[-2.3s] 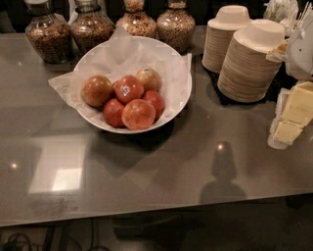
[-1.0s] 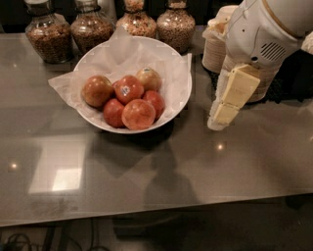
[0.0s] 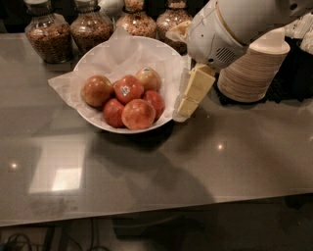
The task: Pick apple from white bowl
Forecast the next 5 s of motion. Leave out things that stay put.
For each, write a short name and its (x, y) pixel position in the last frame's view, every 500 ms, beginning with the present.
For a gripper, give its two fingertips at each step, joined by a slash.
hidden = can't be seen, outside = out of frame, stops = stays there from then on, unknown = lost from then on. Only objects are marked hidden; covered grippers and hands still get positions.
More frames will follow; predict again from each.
robot gripper with yellow fingers: (179, 118)/(167, 34) (172, 116)/(161, 33) (155, 110)/(147, 28) (141, 104)/(130, 26) (135, 101)/(123, 25) (118, 101)/(105, 26) (92, 98)/(78, 38) (96, 103)/(83, 42) (100, 107)/(89, 46) (101, 110)/(92, 50) (97, 109)/(90, 53)

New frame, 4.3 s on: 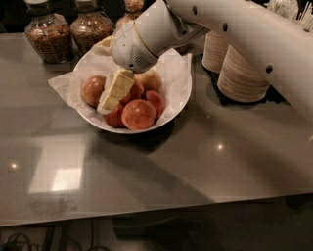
robot gripper with yellow fingers: (102, 110)/(93, 49) (99, 109)/(91, 52) (95, 108)/(89, 56) (93, 109)/(89, 60) (96, 114)/(92, 65) (96, 115)/(93, 68) (92, 110)/(90, 64) (92, 108)/(90, 64) (92, 106)/(91, 72) stops

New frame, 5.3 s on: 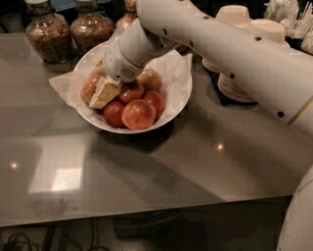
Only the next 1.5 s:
red-yellow apple: (96, 90) (90, 80) (92, 78) (100, 81)
robot gripper with yellow fingers: (92, 105)/(91, 73) (86, 97)/(81, 63) (88, 99)/(82, 59) (94, 106)/(87, 56)

